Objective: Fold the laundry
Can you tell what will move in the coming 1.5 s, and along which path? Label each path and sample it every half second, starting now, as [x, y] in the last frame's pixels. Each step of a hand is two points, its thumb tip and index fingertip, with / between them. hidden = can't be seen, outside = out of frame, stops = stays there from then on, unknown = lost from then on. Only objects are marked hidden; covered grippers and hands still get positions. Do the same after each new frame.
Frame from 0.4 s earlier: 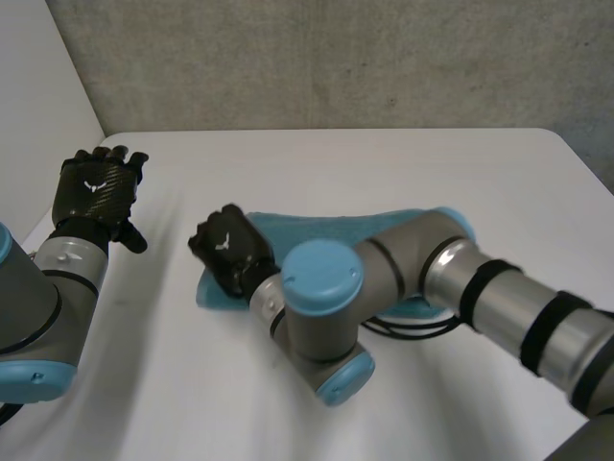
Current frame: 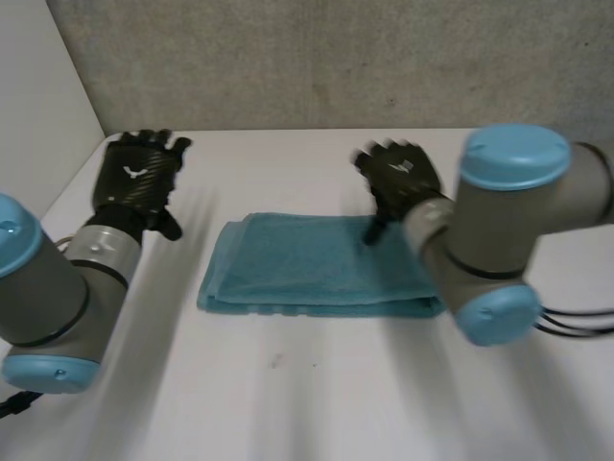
teal towel: [322, 265] [323, 257] [270, 264] [274, 267]
left robot hand: [177, 235]/[187, 143] [201, 253]/[220, 160] [168, 215]/[172, 116] [218, 290]/[227, 211]
right robot hand: [367, 241]/[358, 163] [433, 232]/[427, 197] [234, 281]/[206, 210] [311, 279]/[301, 211]

